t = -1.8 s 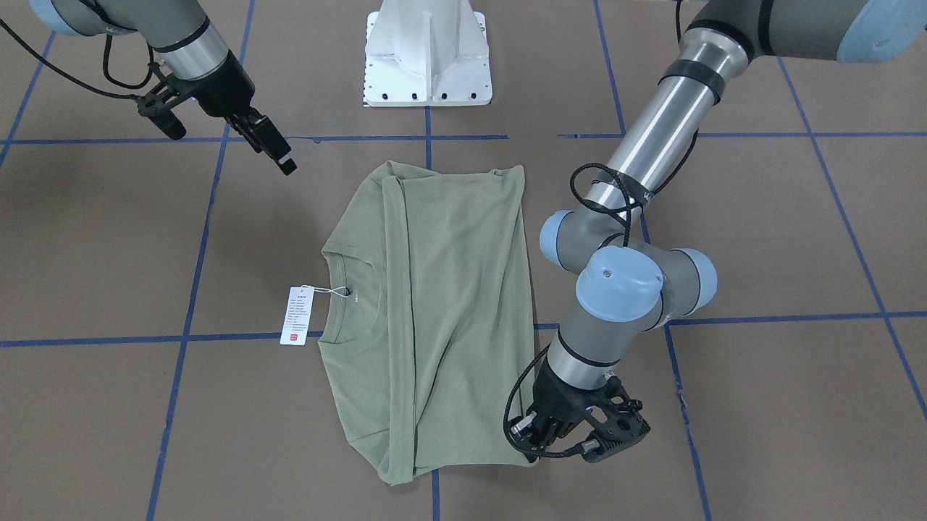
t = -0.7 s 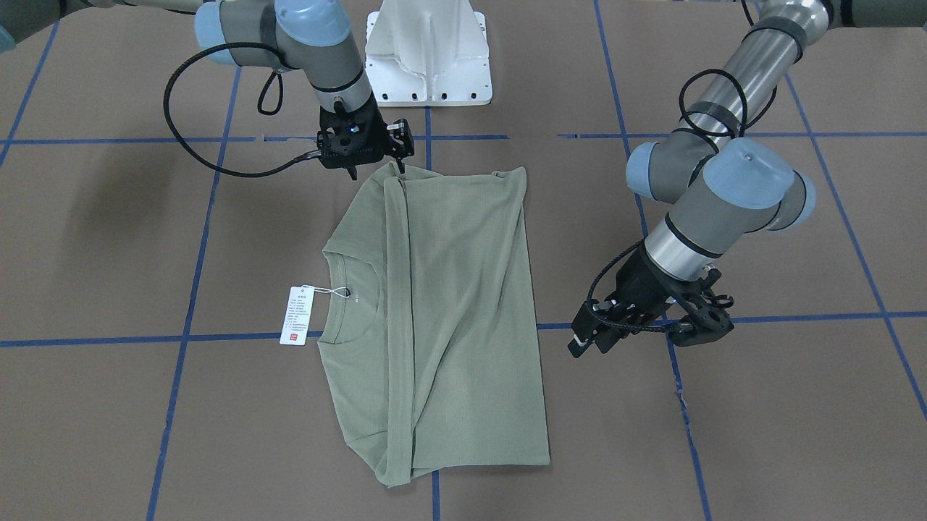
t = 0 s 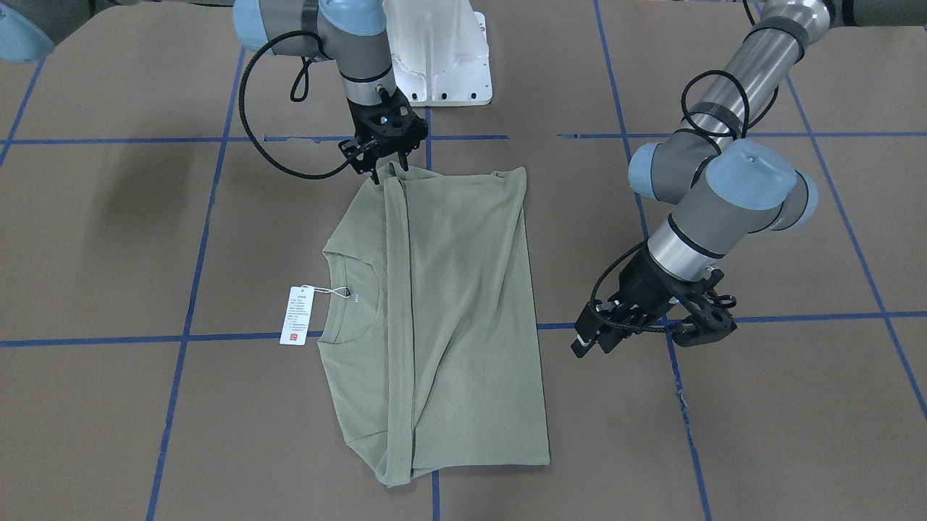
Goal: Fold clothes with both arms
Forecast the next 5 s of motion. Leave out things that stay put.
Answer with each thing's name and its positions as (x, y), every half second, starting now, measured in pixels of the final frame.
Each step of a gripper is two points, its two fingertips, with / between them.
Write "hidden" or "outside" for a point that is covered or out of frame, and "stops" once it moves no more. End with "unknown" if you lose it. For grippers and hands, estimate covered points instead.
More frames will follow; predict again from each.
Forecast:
robot's right gripper: (404, 172)/(380, 183) (402, 176)/(385, 184) (401, 181)/(389, 187) (403, 182)/(393, 187) (394, 188)/(394, 188) (344, 181)/(343, 181) (338, 162)/(335, 163) (365, 142)/(326, 150) (381, 144)/(337, 140) (386, 166)/(352, 150) (395, 192)/(364, 173)

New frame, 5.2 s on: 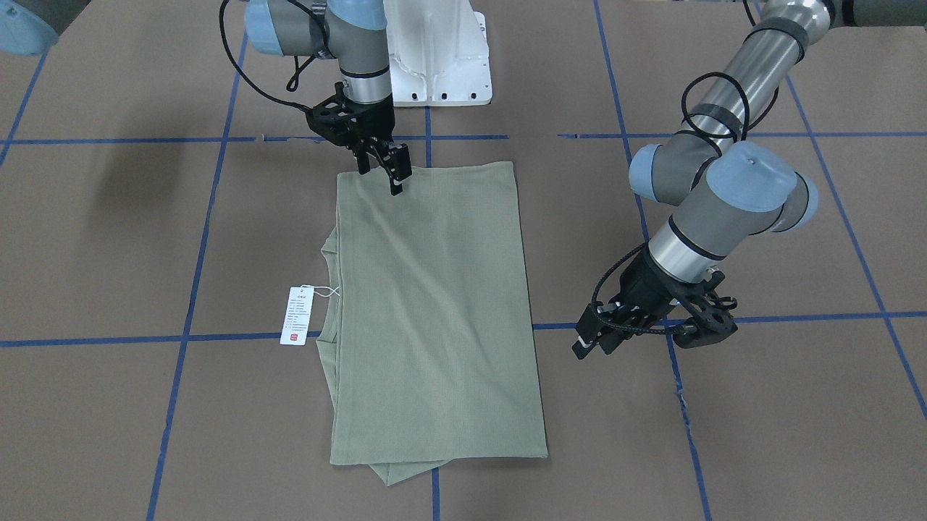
robot's left gripper: (602, 352)/(577, 356) (602, 352)/(577, 356) (603, 352)/(577, 356) (605, 353)/(579, 357) (606, 334)/(582, 339) (598, 285)/(578, 290) (550, 216)/(533, 220) (519, 172)/(502, 177) (514, 169)/(501, 174) (507, 168)/(500, 170) (503, 164)/(493, 167)
robot's right gripper: (395, 196)/(365, 176) (392, 194)/(365, 175) (387, 193)/(371, 182) (385, 190)/(383, 189) (384, 184)/(382, 182) (380, 175)/(378, 173) (379, 168)/(376, 167) stops

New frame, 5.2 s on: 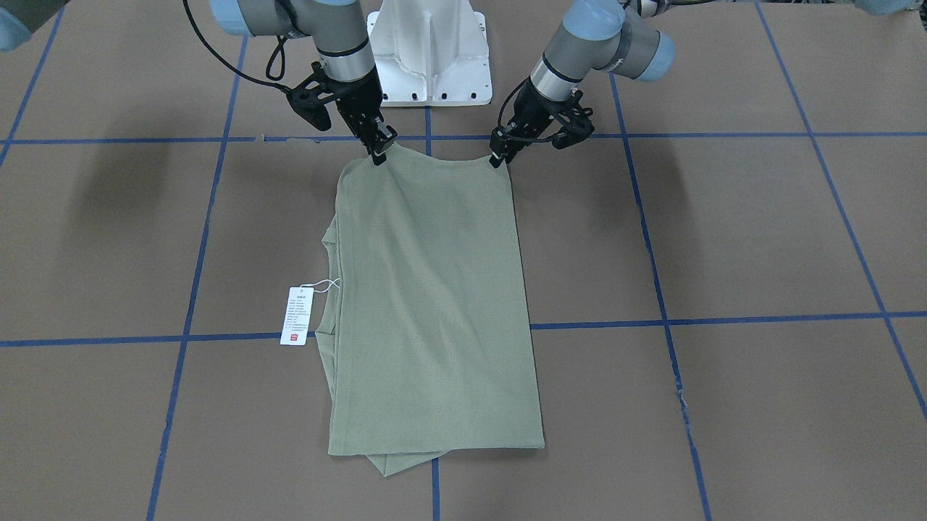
olive green T-shirt with tag: (432, 310) (425, 288) (419, 266) (416, 273) (415, 287) (414, 301) (415, 306) (417, 312) stops
robot's left gripper: (503, 164)/(492, 167) (497, 164)/(496, 165) (485, 134)/(485, 134) (484, 110)/(483, 110) (503, 181)/(502, 181) (513, 258)/(512, 258) (517, 314)/(516, 314) (552, 375)/(536, 382) (593, 395)/(572, 404) (632, 370)/(610, 375) (658, 361)/(637, 366)
robot's right gripper: (379, 164)/(377, 163) (378, 163)/(375, 161) (373, 132)/(371, 130) (352, 114)/(350, 112) (348, 175)/(346, 173) (364, 258)/(362, 256) (369, 314)/(366, 312) (364, 365)/(345, 356) (296, 430)/(238, 415) (353, 389)/(298, 376) (418, 325)/(369, 315)

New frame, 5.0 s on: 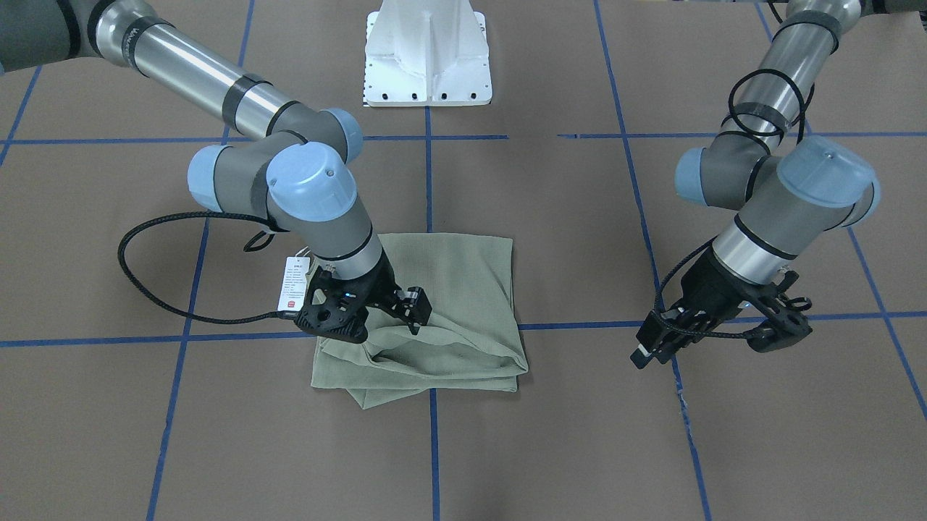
robot's left gripper: (657, 361)/(636, 366) (666, 363)/(644, 367) (663, 361)/(641, 364) (663, 359)/(641, 362) (681, 358)/(658, 360) (800, 339)/(774, 335) outside/(898, 302) outside outside outside outside
robot's right gripper: (415, 330)/(366, 320) (412, 297)/(404, 295) (371, 360)/(371, 360) (298, 426)/(298, 426) (236, 419)/(236, 419) (52, 402)/(41, 400) outside outside outside outside outside

